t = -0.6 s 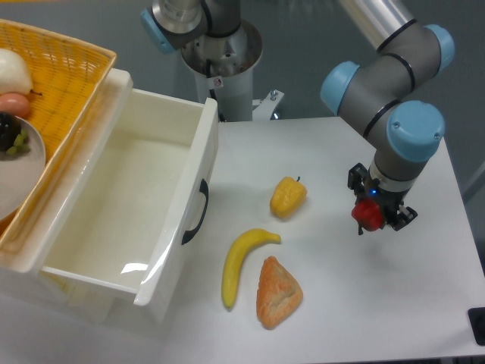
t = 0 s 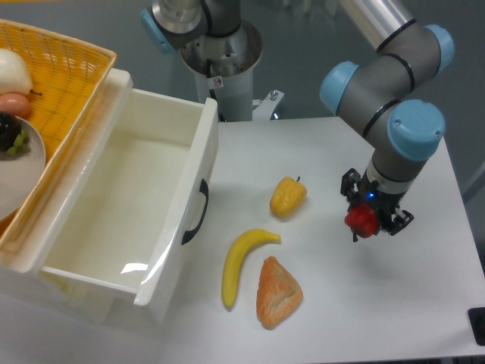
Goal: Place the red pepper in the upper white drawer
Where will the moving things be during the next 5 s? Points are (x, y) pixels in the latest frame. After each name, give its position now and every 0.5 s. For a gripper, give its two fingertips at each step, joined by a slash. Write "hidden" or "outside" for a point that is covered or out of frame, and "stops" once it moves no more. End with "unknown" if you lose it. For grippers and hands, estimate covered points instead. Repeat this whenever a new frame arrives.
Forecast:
red bell pepper: (362, 220) (331, 206) (299, 193) (221, 162) (168, 147) (142, 158) (137, 170) (132, 182) (133, 191) (133, 196) (136, 200)
gripper: (361, 225)/(359, 222) (325, 220)/(322, 218) (297, 202)/(293, 200) (219, 170)/(216, 168) (166, 154)/(164, 151) (146, 166)/(144, 163) (130, 173)/(129, 170) (132, 186)/(131, 184) (131, 197)/(130, 194) (135, 210)/(126, 186) (136, 218)/(123, 182)

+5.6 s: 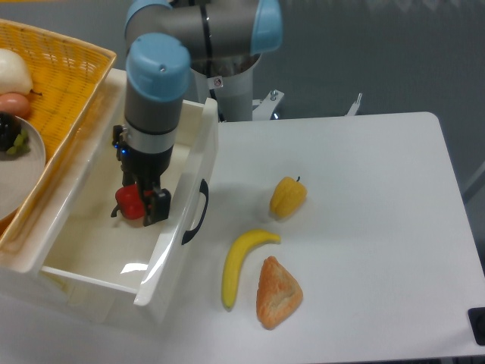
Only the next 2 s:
gripper: (145, 221)/(127, 185) (168, 221)/(134, 187) (205, 220)/(161, 191) (285, 228)/(239, 210) (336, 241)/(293, 227)

